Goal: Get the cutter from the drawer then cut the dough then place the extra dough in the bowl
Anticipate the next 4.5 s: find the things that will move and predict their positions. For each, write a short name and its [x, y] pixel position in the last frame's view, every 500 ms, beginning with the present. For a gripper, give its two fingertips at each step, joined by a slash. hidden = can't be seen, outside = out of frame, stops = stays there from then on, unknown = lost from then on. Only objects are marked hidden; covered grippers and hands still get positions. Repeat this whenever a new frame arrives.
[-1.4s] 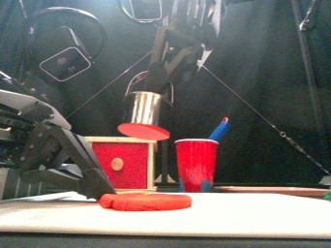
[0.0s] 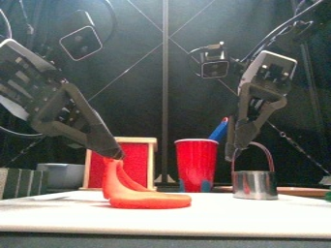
red dough ring: [141, 190] [140, 194] [140, 198] [140, 198] [140, 198] [140, 198] [140, 169] [131, 115] [96, 128] [69, 148]
left gripper: [120, 158]/[124, 156] [129, 175]/[134, 173] [138, 193]/[144, 189] [134, 188]/[140, 185] [145, 196]/[151, 193] [147, 196]/[151, 194] [146, 142]/[151, 139] [132, 94]/[136, 92] [100, 110]/[104, 108] [78, 129]/[81, 127]
right gripper: [228, 161]/[238, 150] [219, 157]/[226, 152] [210, 154]/[214, 155] [211, 158]/[215, 159] [212, 161]/[216, 162] [213, 163]/[217, 163] [214, 163]/[218, 164] [212, 164]/[216, 165] stops

